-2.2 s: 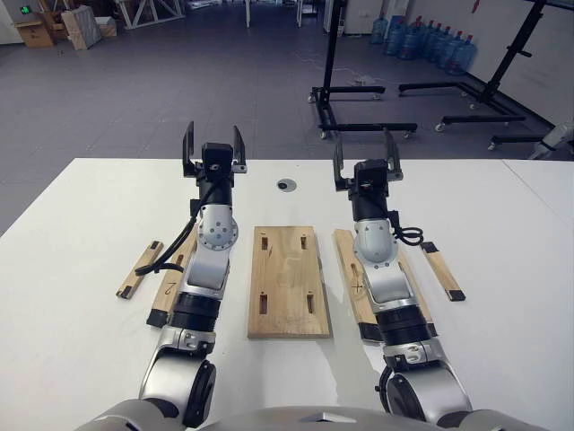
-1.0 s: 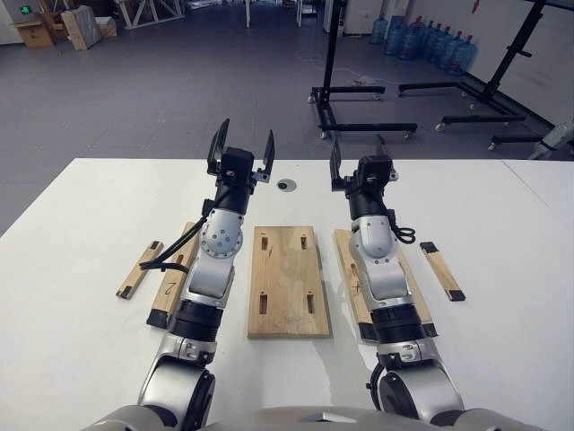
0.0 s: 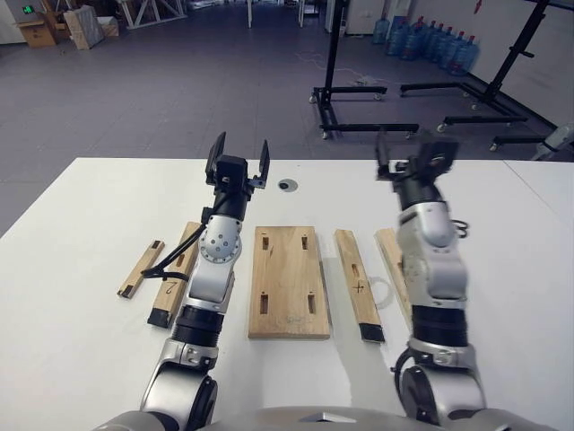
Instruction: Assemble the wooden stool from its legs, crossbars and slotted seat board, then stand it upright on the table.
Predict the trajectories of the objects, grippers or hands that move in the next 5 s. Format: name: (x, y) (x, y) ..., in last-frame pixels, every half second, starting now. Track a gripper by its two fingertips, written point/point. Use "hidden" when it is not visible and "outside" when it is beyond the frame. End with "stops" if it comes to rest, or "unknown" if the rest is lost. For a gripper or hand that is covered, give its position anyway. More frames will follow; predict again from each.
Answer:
short wooden crossbar with black ends: hidden hidden (442, 271) (433, 260) (340, 179) (291, 171) (266, 183) (269, 185) (273, 185) (278, 183) (268, 180)
left gripper: (224, 132)/(265, 139) (213, 140)/(255, 144) (203, 148)/(245, 149) (207, 150)/(248, 150) (230, 152)/(260, 144) (251, 154)/(270, 147) (268, 154)/(278, 151) (273, 154)/(282, 152) (278, 155)/(286, 154) (280, 159)/(288, 158) (267, 158)/(275, 158)
right gripper: (381, 128)/(424, 130) (409, 206)/(444, 206) (436, 283)/(463, 282) (429, 271)/(447, 270) (341, 194)/(354, 186) (298, 189)/(310, 177) (278, 202)/(288, 189) (280, 204)/(290, 189) (282, 205)/(291, 189) (285, 202)/(295, 188) (288, 201)/(301, 186)

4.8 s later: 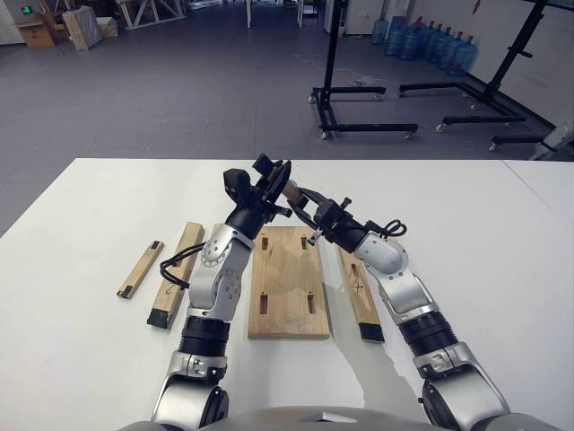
short wooden crossbar with black ends: (281, 182) (249, 177) (205, 187) (178, 214) (171, 235) (170, 243) stops
left gripper: (281, 161)/(290, 161) (246, 155)/(254, 154) (203, 166)/(210, 165) (176, 192)/(184, 192) (169, 213)/(176, 213) (168, 221)/(175, 221) (167, 224)/(175, 224) (166, 227)/(175, 227) (161, 219)/(177, 219) (145, 170)/(171, 170) (127, 125)/(154, 126)
right gripper: (287, 200)/(298, 188) (290, 202)/(307, 184) (302, 200)/(323, 181) (325, 189)/(350, 176) (333, 184)/(360, 173) (332, 183)/(359, 171) (332, 180)/(359, 168) (331, 179)/(358, 167) (330, 181)/(357, 168) (328, 182)/(354, 170) (328, 184)/(353, 173)

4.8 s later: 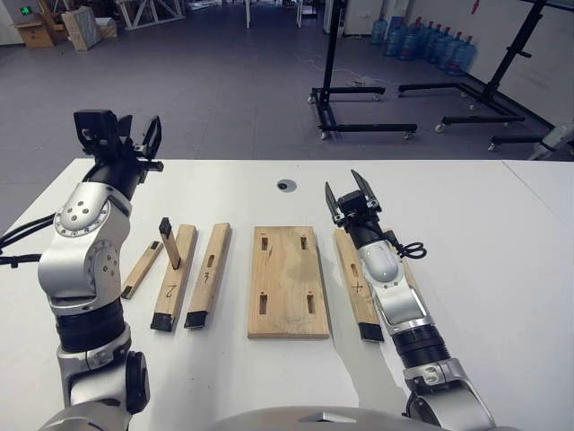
short wooden crossbar with black ends: (170, 245) (169, 246) (168, 247) (168, 247) (171, 247) (172, 247) (172, 247) (171, 247) (166, 206) (205, 181) (238, 197)
wooden leg marked 2: (174, 277) (174, 277) (174, 277) (175, 278) (176, 278) (177, 278) (178, 278) (179, 278) (179, 236) (246, 207) (279, 230)
left gripper: (130, 115)/(158, 116) (121, 141)/(148, 141) (113, 167)/(138, 167) (117, 206)/(145, 205) (141, 261)/(178, 263) (154, 284)/(190, 286) (159, 284)/(188, 286) (164, 285)/(186, 286) (166, 244)/(188, 245) (227, 228)/(244, 231) (256, 248)/(271, 256)
right gripper: (326, 181)/(352, 170) (329, 189)/(354, 177) (332, 196)/(357, 185) (333, 202)/(358, 191) (332, 207)/(357, 194) (330, 208)/(355, 195) (328, 208)/(353, 195) (326, 208)/(350, 194) (340, 182)/(367, 172) (331, 177)/(342, 175) (311, 187)/(307, 188)

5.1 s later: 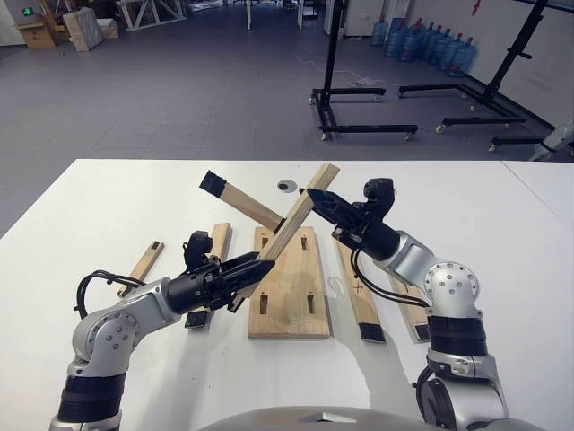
short wooden crossbar with black ends: (244, 202) (247, 201) (261, 198) (290, 190) (291, 202) (286, 215) (288, 218) (287, 227) (289, 224) (289, 220) (289, 216)
wooden leg marked 2: (283, 237) (287, 236) (301, 227) (328, 205) (331, 207) (328, 214) (329, 216) (331, 223) (332, 221) (331, 219) (329, 216)
slotted wooden seat board: (287, 282) (287, 282) (287, 282) (287, 282) (287, 285) (288, 289) (288, 291) (290, 295) (289, 296) stops
left gripper: (259, 253)/(274, 263) (263, 253)/(278, 263) (263, 251)/(277, 262) (258, 247)/(271, 255) (260, 259)/(277, 270) (264, 271)/(284, 287) (267, 268)/(290, 287) (273, 267)/(295, 286) (272, 265)/(294, 284) stops
right gripper: (307, 189)/(300, 190) (300, 193)/(293, 192) (302, 195)/(298, 189) (316, 194)/(320, 179) (317, 207)/(318, 187) (315, 221)/(312, 198) (317, 223)/(313, 200) (316, 234)/(312, 208) (319, 230)/(314, 205) (318, 223)/(314, 202) (317, 217)/(315, 198)

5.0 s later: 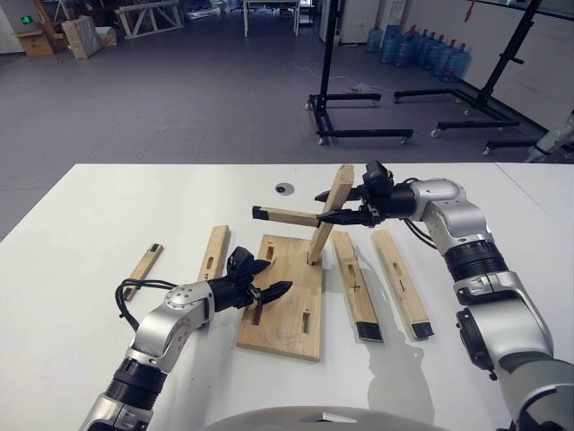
wooden leg marked 2: (329, 216) (326, 219) (324, 218) (324, 217) (329, 223) stops
slotted wooden seat board: (285, 296) (285, 295) (285, 294) (282, 296) (276, 302) (272, 306) (272, 306) (271, 302) stops
left gripper: (271, 262)/(292, 283) (269, 263)/(291, 283) (269, 263)/(292, 282) (271, 261)/(294, 280) (272, 260)/(296, 280) (274, 260)/(297, 279) (273, 259)/(297, 277) (273, 255)/(297, 272) stops
right gripper: (317, 217)/(315, 198) (314, 224)/(311, 203) (311, 224)/(307, 204) (309, 226)/(308, 208) (311, 249)/(314, 229) (314, 260)/(317, 235) (358, 223)/(373, 196) (368, 48)/(395, 36) (332, 103)/(357, 85) (302, 149)/(326, 125) (295, 163)/(320, 128)

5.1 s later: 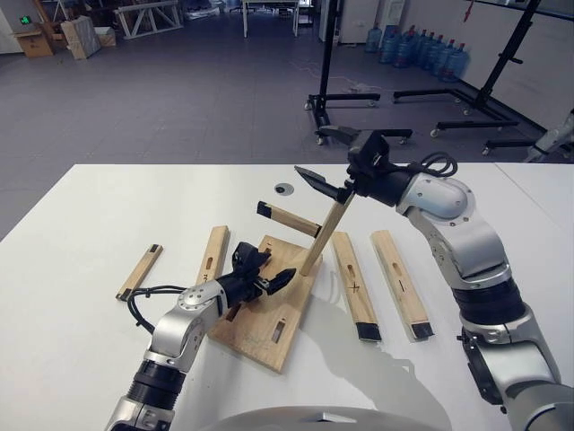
short wooden crossbar with black ends: (291, 219) (292, 217) (292, 215) (289, 210) (285, 206) (282, 201) stops
wooden leg marked 2: (329, 225) (331, 224) (329, 224) (326, 217) (322, 209) (318, 201) stops
slotted wooden seat board: (268, 302) (269, 302) (269, 297) (274, 293) (278, 288) (283, 284) stops
wooden leg marked 1: (404, 284) (404, 284) (404, 284) (404, 284) (404, 284) (404, 284) (406, 284) (412, 282) (374, 191) (298, 217) (290, 235)
left gripper: (271, 254)/(296, 268) (272, 254)/(297, 268) (271, 250)/(297, 262) (264, 239)/(292, 251) (258, 229)/(288, 240) (251, 219)/(283, 229) (247, 220)/(279, 228) (243, 220)/(276, 226) (265, 215)/(284, 226) (279, 214)/(284, 229) (283, 210)/(291, 225)
right gripper: (294, 166)/(318, 128) (309, 159)/(336, 124) (304, 231)/(309, 196) (334, 229)/(349, 206) (364, 228)/(390, 215) (394, 226)/(430, 225) (397, 268)/(426, 267) (403, 292)/(427, 290) (373, 218)/(389, 212) (312, 254)/(321, 234) (306, 270)/(313, 249)

